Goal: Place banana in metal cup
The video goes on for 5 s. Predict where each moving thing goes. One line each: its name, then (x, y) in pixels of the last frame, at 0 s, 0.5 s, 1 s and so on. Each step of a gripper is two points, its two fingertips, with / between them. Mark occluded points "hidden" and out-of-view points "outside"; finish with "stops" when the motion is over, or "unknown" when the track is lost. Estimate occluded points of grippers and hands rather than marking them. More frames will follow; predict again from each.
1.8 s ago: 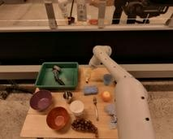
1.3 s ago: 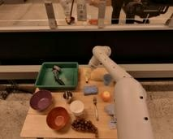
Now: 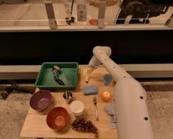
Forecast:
robot's right gripper: (87, 74)/(89, 68) (86, 74)/(89, 68) (86, 73)/(88, 69) (85, 76)/(90, 66) stops

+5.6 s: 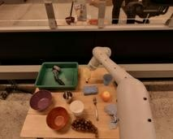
robot's right gripper: (84, 77)/(91, 68) (84, 77)/(91, 68) (84, 77)/(91, 68) (84, 77)/(91, 68) (85, 77)/(91, 69) (85, 76)/(91, 70) (85, 75)/(90, 70) (86, 74)/(89, 71) (88, 72)/(88, 71) (86, 74)/(89, 70) (84, 76)/(92, 67)

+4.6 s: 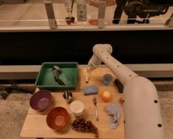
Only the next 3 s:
robot's right gripper: (86, 74)/(90, 69) (84, 76)/(92, 67) (84, 76)/(91, 68) (85, 76)/(93, 67) (85, 75)/(93, 67) (85, 76)/(94, 68) (85, 76)/(94, 69)

